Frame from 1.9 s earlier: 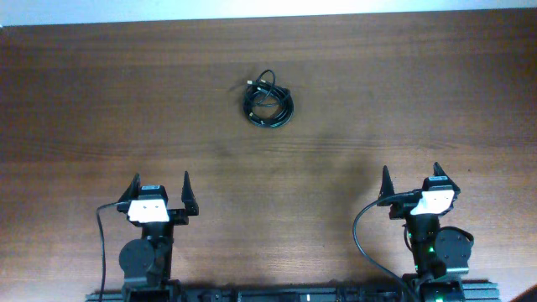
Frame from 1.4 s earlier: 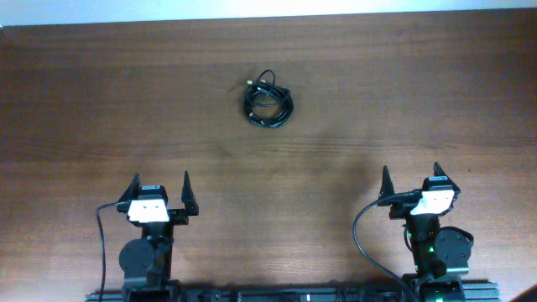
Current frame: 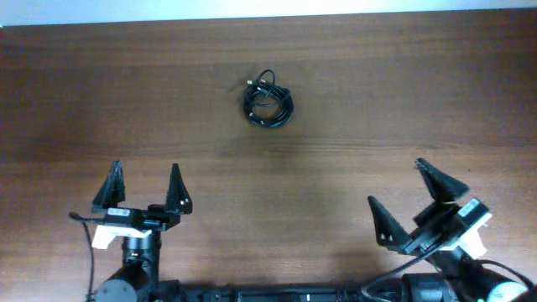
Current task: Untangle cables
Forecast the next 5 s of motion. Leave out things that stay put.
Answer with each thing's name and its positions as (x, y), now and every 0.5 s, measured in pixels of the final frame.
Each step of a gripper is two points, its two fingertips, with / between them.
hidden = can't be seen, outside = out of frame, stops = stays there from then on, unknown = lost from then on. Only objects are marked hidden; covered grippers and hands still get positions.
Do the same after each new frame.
black cable: (268, 101) (268, 101) (268, 101) (268, 101) (264, 103) (274, 102) (285, 102) (291, 99) (293, 94) (297, 93) (301, 91)
black cable: (268, 105) (268, 105) (268, 105) (268, 105) (267, 112) (268, 120) (268, 128) (269, 132) (272, 134) (274, 132) (275, 130)
black cable: (268, 107) (268, 107) (268, 107) (268, 107) (267, 113) (268, 122) (266, 128) (267, 132) (269, 134) stops
robot's left gripper: (120, 161)/(173, 163) (152, 90)/(200, 101) (181, 106)/(217, 99) (181, 122)/(216, 113) (187, 122)/(221, 112) (189, 124)/(223, 114) (193, 129)/(226, 117) (226, 118)/(247, 105) (241, 140)/(270, 126) (252, 147)/(276, 126) (262, 140)/(282, 122)
robot's right gripper: (372, 192)/(416, 159) (361, 138)/(398, 125) (295, 98)/(332, 99) (258, 80)/(279, 84) (252, 80)/(252, 80) outside outside outside outside outside outside

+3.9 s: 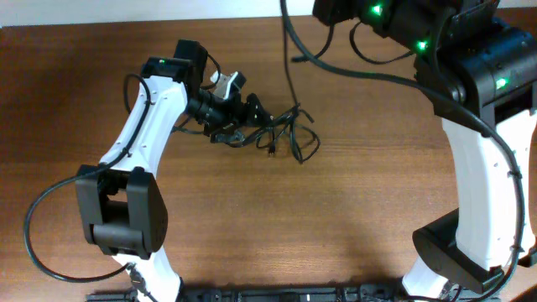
black cable: (292, 94) (296, 93) (300, 92) (304, 92) (305, 92) (296, 92) (309, 78) (285, 64) (235, 54) (216, 40) (120, 45)
black cable: (272, 134) (273, 132) (275, 131) (275, 132) (275, 132) (275, 132) (293, 136) (287, 125) (273, 117) (259, 111) (254, 107)
black cable: (268, 134) (270, 133) (271, 132) (272, 133) (272, 133) (272, 133) (292, 140) (293, 138) (288, 134) (280, 127) (277, 124)
robot's left gripper: (245, 137)/(272, 123) (249, 146)/(273, 125) (272, 128)/(273, 127) (254, 124)/(283, 124) (276, 120)/(289, 137) (292, 129)/(292, 129) (294, 64)/(294, 64) outside outside outside outside
robot's right gripper: outside outside outside outside outside outside (383, 43)/(391, 47) (333, 62)/(375, 74) (341, 73)/(383, 82) (331, 71)/(371, 82) (331, 74)/(371, 84)

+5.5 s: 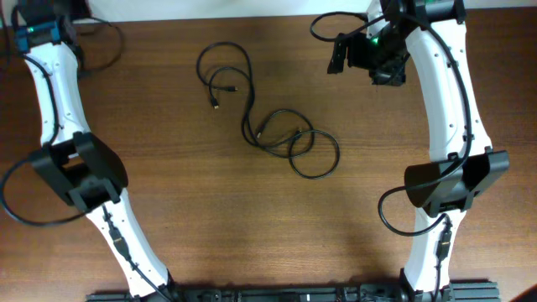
black cable: (82, 42) (113, 44) (105, 50) (101, 54) (98, 58) (94, 62) stops
black cable: (254, 107) (254, 107) (254, 107) (254, 107) (254, 107) (254, 107) (254, 107) (254, 107) (254, 107) (268, 82) (278, 55)
black cable: (277, 124) (277, 124) (277, 124) (277, 124) (277, 124) (277, 124) (277, 124) (277, 124) (277, 124) (284, 109) (280, 99)
robot's left gripper: outside (83, 33)/(109, 24) (131, 73)/(156, 68) (130, 77)/(130, 77) (69, 79)/(73, 78) (121, 39)/(144, 24) (233, 108)/(270, 104) (245, 131)/(264, 127) (249, 129)/(257, 127) (258, 65)/(258, 65) outside
robot's right gripper: (330, 71)/(370, 80) (330, 70)/(370, 80) (321, 72)/(362, 81) (320, 72)/(360, 80) (320, 73)/(361, 81) (317, 66)/(357, 73) (399, 53)/(438, 71) stops

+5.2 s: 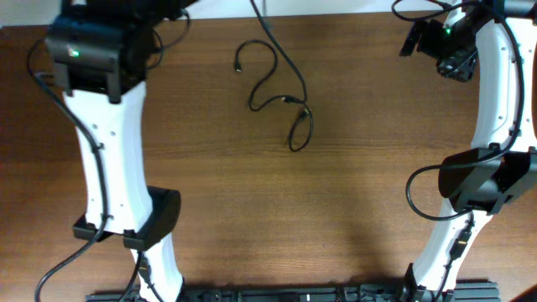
black cable: (281, 46) (260, 17) (164, 49) (55, 101) (55, 149) (68, 146) (72, 143) (75, 147) (71, 153) stops
black cable: (278, 96) (279, 109) (285, 112) stops
robot's left gripper: outside outside (103, 13)/(103, 13) outside (16, 147)/(16, 147) (66, 162)/(66, 162) (90, 150)/(90, 150) (86, 158)/(87, 157) (65, 170)/(83, 149) (52, 157)/(65, 142) (62, 158)/(64, 156)

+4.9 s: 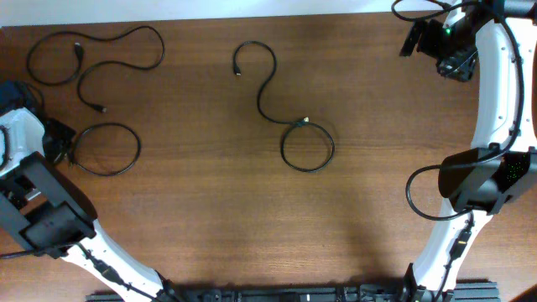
black cable: (285, 112) (285, 112) (285, 112) (285, 112) (285, 112) (285, 112) (285, 112) (275, 122) (163, 124) (83, 162) (71, 193)
robot's left gripper: (60, 158)/(63, 154) (48, 155)/(71, 125) (69, 155)/(71, 152) (64, 160)/(75, 149) (68, 97)/(90, 68) (238, 80)/(277, 79) (252, 109)/(269, 108) (250, 95)/(250, 95) (157, 39)/(157, 39) outside (6, 211)/(6, 211)

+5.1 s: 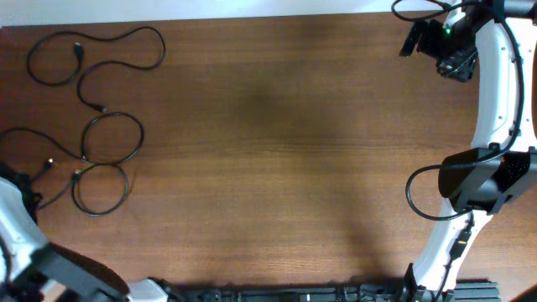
black cable: (71, 197) (80, 206) stops
robot's left gripper: (21, 217)/(21, 217) (50, 231)/(50, 231) (36, 214)/(46, 196) (146, 96)/(179, 83) (175, 91)/(211, 87) stops
robot's right gripper: (402, 53)/(440, 72) (402, 53)/(440, 72) (402, 53)/(440, 72) (402, 53)/(440, 72) (393, 39)/(429, 59) (395, 62)/(436, 75) (401, 181)/(452, 179) (390, 174)/(438, 176) (381, 171)/(427, 156) (370, 182)/(415, 161) (377, 171)/(421, 162)

